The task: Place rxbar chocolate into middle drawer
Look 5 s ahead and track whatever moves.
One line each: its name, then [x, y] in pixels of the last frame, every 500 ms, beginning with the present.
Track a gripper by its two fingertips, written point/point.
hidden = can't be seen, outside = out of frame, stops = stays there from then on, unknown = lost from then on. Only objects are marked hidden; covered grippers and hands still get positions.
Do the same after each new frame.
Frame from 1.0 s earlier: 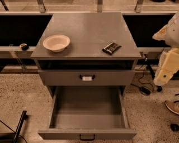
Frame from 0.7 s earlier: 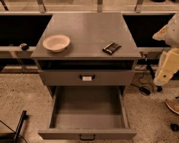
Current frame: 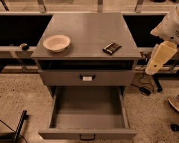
dark chocolate rxbar: [112, 48] [112, 48] [112, 48] [112, 48] [112, 48] [112, 48] [110, 49] [110, 47] [114, 42] [121, 50] [118, 56]
robot gripper: [149, 73]/[151, 33] [137, 59]/[146, 28] [128, 50]/[141, 26] [117, 51]/[131, 32] [108, 54]/[121, 35] [106, 55]/[118, 39] [105, 54]/[113, 42] [106, 52]/[112, 42] [111, 48]/[116, 35] [117, 56]/[122, 41] [114, 63]/[119, 48]

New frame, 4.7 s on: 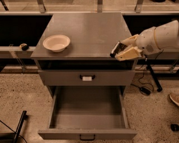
dark chocolate rxbar: [120, 51] [117, 58] [114, 72] [110, 87] [103, 104] [99, 112] [98, 115] [95, 111] [91, 110] [89, 110] [89, 109]
robot gripper: [116, 58]/[121, 42] [113, 66]/[118, 51] [110, 80]/[115, 65] [106, 94]/[110, 79] [99, 111]/[103, 97] [96, 119]/[99, 105] [95, 121]/[98, 108] [92, 118]/[94, 105] [89, 116]/[91, 103] [86, 115]/[88, 103] [86, 115]/[88, 103]

